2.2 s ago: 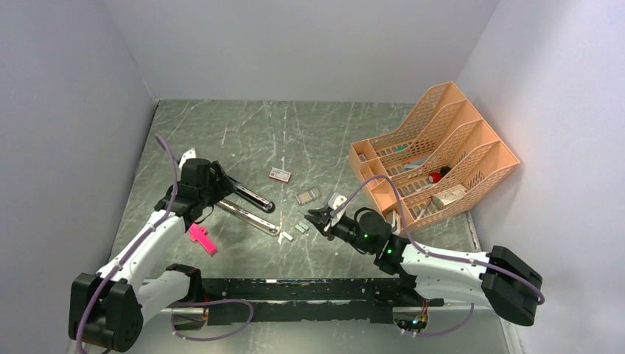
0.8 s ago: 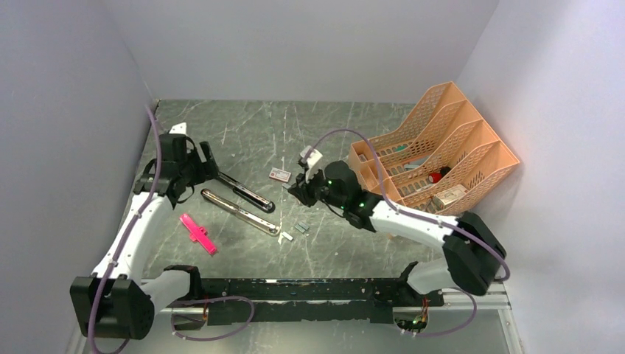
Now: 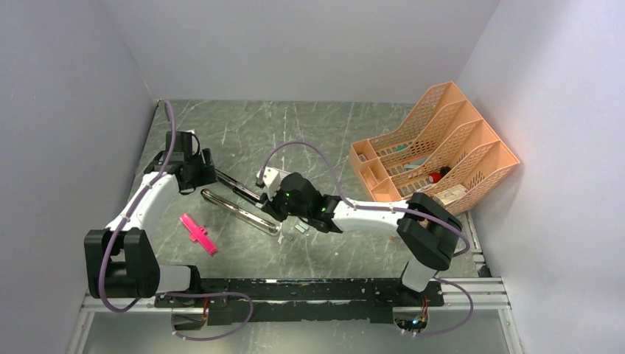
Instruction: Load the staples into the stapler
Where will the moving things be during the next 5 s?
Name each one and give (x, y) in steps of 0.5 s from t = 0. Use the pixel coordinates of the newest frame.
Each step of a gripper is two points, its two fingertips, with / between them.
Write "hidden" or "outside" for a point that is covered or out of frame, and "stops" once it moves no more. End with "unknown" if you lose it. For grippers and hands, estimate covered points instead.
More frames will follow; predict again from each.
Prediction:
robot's left gripper: (194, 184)/(215, 179) (196, 189)/(216, 184) (200, 192)/(219, 188) (204, 194)/(223, 191) stops
robot's right gripper: (262, 208)/(264, 205) (259, 212)/(261, 209) (260, 217)/(262, 214) stops

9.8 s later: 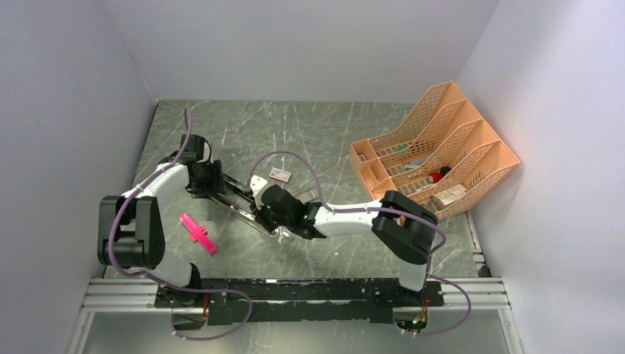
robot's right gripper: (257, 218)/(259, 216) (258, 220)/(260, 218) (258, 221)/(261, 218) (259, 221)/(261, 219) (258, 221)/(261, 218) (258, 223)/(263, 218) (255, 213)/(259, 208) (253, 215)/(258, 211) (254, 216)/(259, 212) (262, 221)/(267, 216) (267, 222)/(271, 218)

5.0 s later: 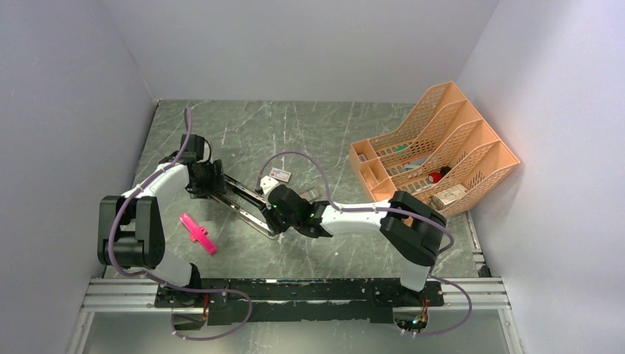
robot's right gripper: (268, 223)/(272, 218) (277, 219)/(282, 214) (288, 239)/(292, 233) stops

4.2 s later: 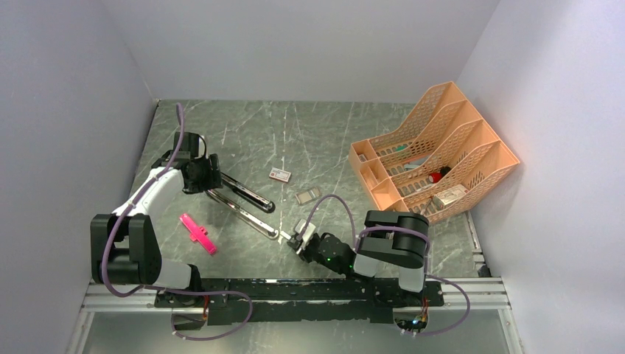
bright staple strip: (286, 235) (286, 235) (285, 235) (285, 235) (284, 236) (280, 230) (273, 221) (272, 218) (279, 221) stops
robot's left gripper: (203, 190)/(222, 186) (203, 190)/(222, 186) (204, 190)/(222, 186) (203, 190)/(222, 186) (203, 190)/(222, 186) (203, 190)/(222, 186) (202, 190)/(221, 186) (200, 194)/(219, 189) (197, 188)/(218, 182) (194, 192)/(214, 187) (195, 196)/(211, 192)
robot's right gripper: (287, 241)/(291, 236) (289, 241)/(293, 234) (285, 240)/(289, 235) (285, 240)/(288, 235) (284, 239)/(286, 235) (289, 237)/(291, 234) (274, 220)/(276, 217) (273, 222)/(275, 219) (280, 224)/(282, 221) stops

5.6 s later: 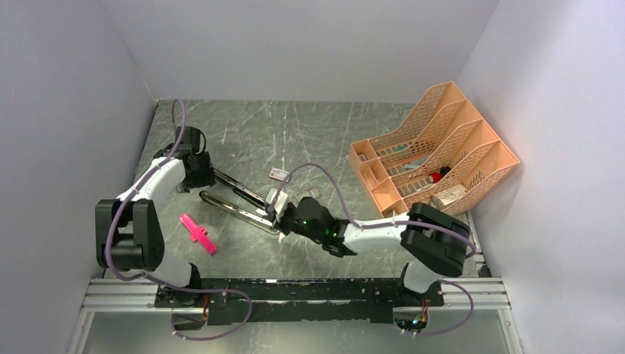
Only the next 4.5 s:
bright staple strip: (262, 212) (257, 211) (255, 209) (253, 210) (253, 212) stops

